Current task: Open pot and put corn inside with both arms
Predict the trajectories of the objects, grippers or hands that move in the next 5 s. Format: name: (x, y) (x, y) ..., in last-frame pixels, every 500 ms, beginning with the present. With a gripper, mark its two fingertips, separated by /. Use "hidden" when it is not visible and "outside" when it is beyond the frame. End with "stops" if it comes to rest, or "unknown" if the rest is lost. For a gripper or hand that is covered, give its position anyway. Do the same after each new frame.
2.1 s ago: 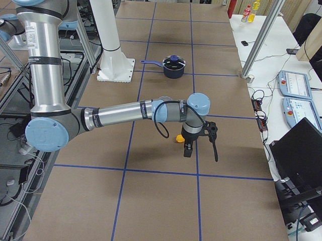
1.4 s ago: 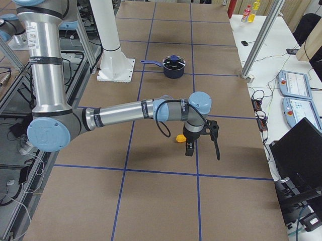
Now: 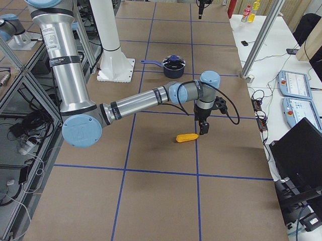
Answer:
robot's left gripper: (202, 14)/(200, 18) (197, 26)/(195, 31) (190, 34)/(189, 39) (187, 40)/(184, 46) (181, 45)/(178, 51) (178, 51)/(175, 57) (178, 54)/(175, 60) (177, 55)/(173, 61) (175, 56)/(172, 62) stops
robot's right gripper: (196, 121)/(201, 134) (194, 123)/(198, 136) (190, 121)/(195, 134) (190, 126)/(195, 138) (189, 127)/(195, 139) (188, 127)/(194, 139) (188, 127)/(193, 139) (188, 127)/(193, 139) (186, 127)/(191, 139) stops

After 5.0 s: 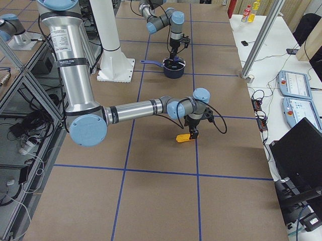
yellow corn cob: (187, 138) (187, 138) (187, 138) (187, 138) (187, 138) (187, 138) (187, 138) (187, 138) (187, 135) (188, 121) (189, 94)
glass lid with blue knob: (174, 62) (175, 62) (175, 61) (177, 59) (180, 56) (182, 52) (184, 48) (186, 45) (188, 41) (189, 37) (189, 32)
robot's left gripper: (175, 58)/(173, 63) (175, 58)/(173, 63) (176, 58)/(173, 62) (178, 55)/(176, 59) (182, 50)/(180, 53) (183, 48)/(181, 51) (185, 44)/(183, 48) (186, 40)/(185, 44) (189, 35)/(187, 38) (190, 31)/(188, 34) (190, 27)/(188, 30)
robot's right gripper: (186, 126)/(191, 139) (186, 127)/(190, 139) (186, 127)/(191, 139) (185, 127)/(191, 139) (184, 129)/(189, 140) (183, 128)/(188, 140) (183, 131)/(188, 143) (184, 133)/(188, 142) (184, 135)/(186, 140) (185, 123)/(187, 128) (185, 93)/(188, 97)

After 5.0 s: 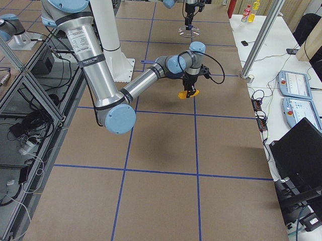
yellow corn cob: (189, 94) (184, 73) (180, 65) (177, 67) (175, 69) (174, 70) stops
robot's left gripper: (190, 27)/(188, 30) (190, 23)/(187, 26) (188, 20)/(185, 23) (187, 22)/(184, 25) (186, 22)/(183, 25) (184, 22)/(181, 25) (183, 24)/(180, 27) stops
robot's right gripper: (185, 93)/(188, 97) (181, 70)/(183, 74) (177, 59)/(178, 62) (174, 58)/(176, 62) (173, 57)/(176, 63) (175, 50)/(180, 58) (178, 48)/(182, 57) (178, 50)/(182, 58) (178, 51)/(182, 59) (178, 52)/(183, 60) (180, 53)/(185, 62)

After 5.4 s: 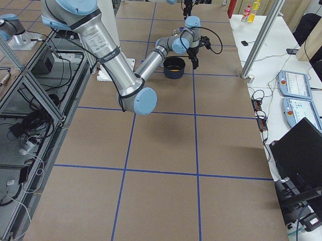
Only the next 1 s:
robot's left gripper: (190, 15)/(186, 19) (193, 3)/(189, 8) outside/(190, 2)
robot's right gripper: (190, 60)/(195, 69) (199, 86)/(203, 97) (198, 118)/(201, 132)

